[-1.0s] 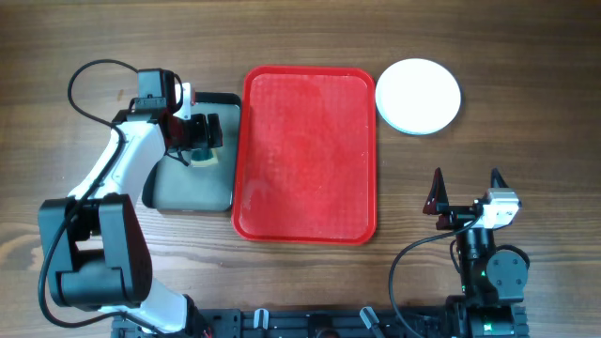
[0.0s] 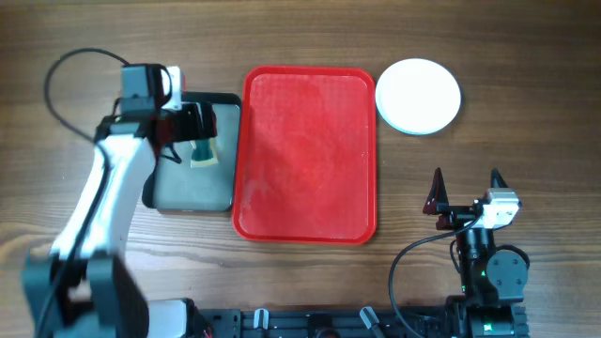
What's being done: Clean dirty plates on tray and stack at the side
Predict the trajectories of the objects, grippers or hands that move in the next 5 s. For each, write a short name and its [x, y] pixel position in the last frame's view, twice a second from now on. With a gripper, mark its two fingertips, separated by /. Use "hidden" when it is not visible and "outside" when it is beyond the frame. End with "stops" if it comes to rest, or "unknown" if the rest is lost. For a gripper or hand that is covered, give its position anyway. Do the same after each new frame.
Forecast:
robot's left gripper: [167, 124]/[210, 119] [128, 91]/[187, 90] [125, 162]/[189, 162] [132, 225]/[198, 232] [122, 251]/[192, 259] [122, 225]/[192, 231] [114, 165]/[191, 177] [144, 158]/[207, 170] [161, 164]/[216, 173] [161, 180]/[210, 180] [153, 183]/[201, 177]

